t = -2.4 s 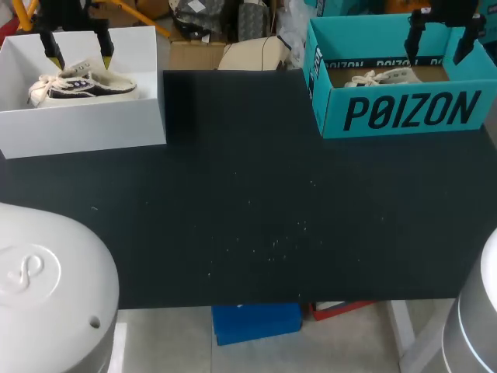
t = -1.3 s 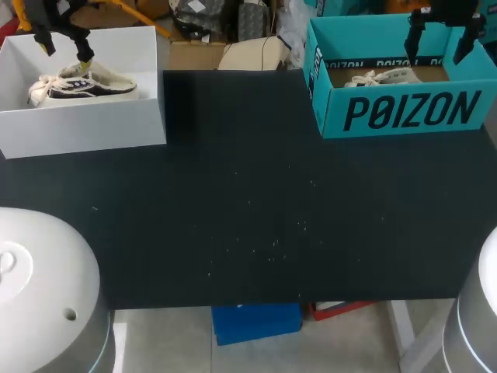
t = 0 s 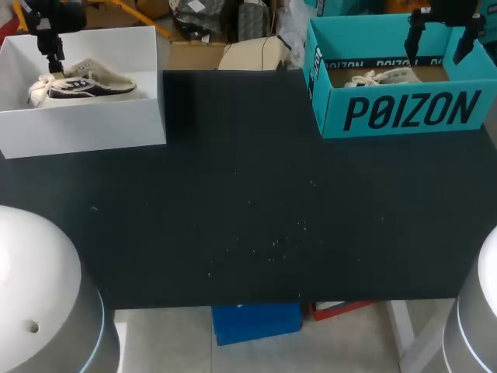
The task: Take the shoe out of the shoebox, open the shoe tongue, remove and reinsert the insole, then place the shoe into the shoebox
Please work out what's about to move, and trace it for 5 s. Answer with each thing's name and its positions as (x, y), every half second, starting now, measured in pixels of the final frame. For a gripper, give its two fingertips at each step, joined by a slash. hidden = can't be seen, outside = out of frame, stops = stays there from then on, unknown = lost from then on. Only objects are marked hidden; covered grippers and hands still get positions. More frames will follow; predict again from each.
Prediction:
black and white canvas shoe: (83, 88) (83, 88) (83, 88) (82, 84) (78, 68) (74, 51) (148, 46) (213, 84) (244, 139) (249, 166) (250, 172)
robot's left gripper: (61, 61)/(61, 78) (73, 79)/(71, 93) (82, 95)/(80, 105) (86, 101)/(85, 106) (81, 91)/(81, 92) (77, 59)/(77, 60) (138, 41)/(138, 42) (226, 93)/(226, 94) (249, 152)/(249, 153) (254, 186)/(254, 187) (258, 167)/(258, 186)

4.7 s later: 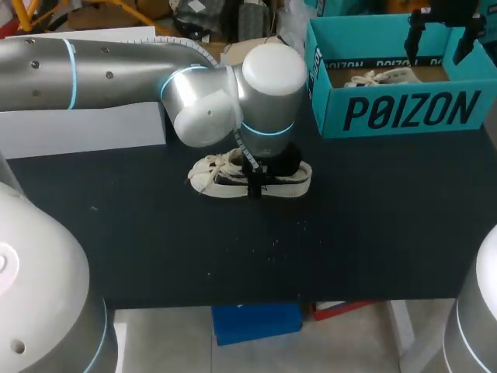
robot's left gripper: (254, 187)/(254, 193) (254, 148)/(254, 175) (221, 120)/(217, 147) (216, 121)/(212, 148) (216, 121)/(211, 148) (205, 122)/(201, 151) (185, 126)/(180, 158) stops
robot's right gripper: (412, 64)/(452, 63) (412, 64)/(452, 63) (412, 64)/(452, 63) (412, 64)/(452, 63) (412, 64)/(452, 63) (412, 64)/(452, 63) (412, 64)/(452, 63) (368, 109)/(403, 98) (330, 145)/(353, 119) (319, 159)/(323, 124) (299, 153)/(287, 118)

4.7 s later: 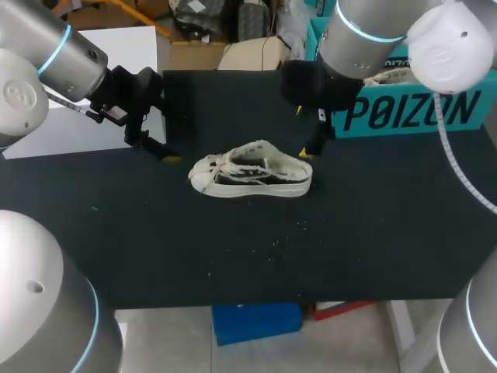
robot's left gripper: (185, 127)/(180, 158) (185, 127)/(180, 158) (185, 127)/(180, 158) (185, 127)/(180, 158) (185, 127)/(180, 158) (185, 127)/(180, 158) (185, 127)/(180, 158) (185, 127)/(180, 158) (185, 127)/(180, 158) (186, 127)/(184, 157) (202, 125)/(211, 151)
robot's right gripper: (304, 156)/(302, 120) (303, 153)/(285, 119) (302, 166)/(292, 131) (299, 183)/(292, 150) (295, 187)/(292, 157) (294, 187)/(294, 158) (289, 190)/(291, 161) (289, 192)/(291, 164) (287, 195)/(288, 167) stops

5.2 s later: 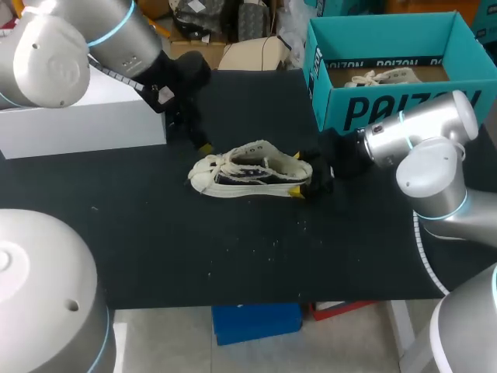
robot's left gripper: (202, 124)/(211, 150) (210, 116)/(234, 131) (207, 120)/(243, 127) (229, 134)/(268, 137) (238, 143)/(275, 153) (244, 158)/(279, 169) (245, 160)/(266, 168) (252, 164)/(253, 164) (252, 150)/(253, 151) (225, 150)/(226, 150) (195, 153)/(216, 157)

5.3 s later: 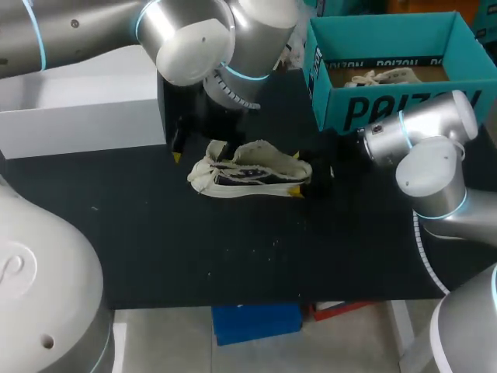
robot's left gripper: (178, 158)/(214, 164) (171, 166)/(208, 170) (205, 143)/(227, 149) (240, 140)/(240, 140) (241, 141)/(241, 141) (245, 137)/(245, 137) (243, 139)/(243, 139) (256, 149)/(256, 149) (266, 160)/(266, 160) (264, 178)/(264, 178) (265, 188)/(265, 188)

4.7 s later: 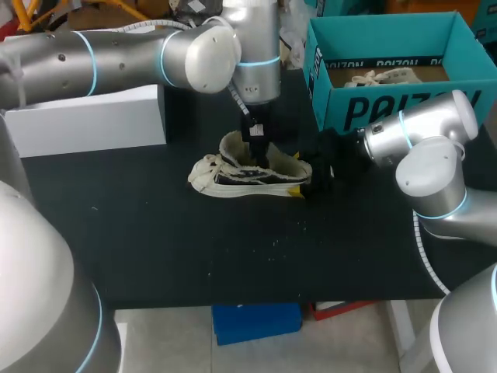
robot's left gripper: (265, 184)/(265, 184) (266, 188)/(266, 188) (268, 186)/(267, 192) (262, 183)/(261, 191) (256, 183)/(255, 194) (249, 177)/(247, 190) (246, 184)/(246, 186) (249, 186)/(249, 187) (246, 173)/(246, 173) (253, 177)/(252, 180) (264, 168)/(260, 181)

